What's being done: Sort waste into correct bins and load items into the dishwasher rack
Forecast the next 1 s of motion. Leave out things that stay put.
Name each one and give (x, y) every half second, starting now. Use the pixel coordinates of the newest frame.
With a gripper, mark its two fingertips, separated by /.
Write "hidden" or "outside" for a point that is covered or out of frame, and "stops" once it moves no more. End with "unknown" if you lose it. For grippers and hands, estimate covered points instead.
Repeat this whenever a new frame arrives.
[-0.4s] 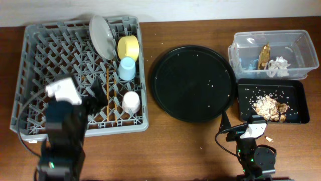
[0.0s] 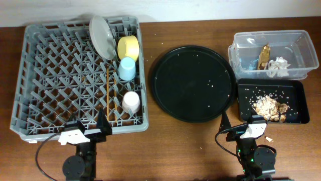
robot's left gripper: (74, 114)/(100, 108) (78, 116)/(105, 114) (78, 116)/(105, 114)

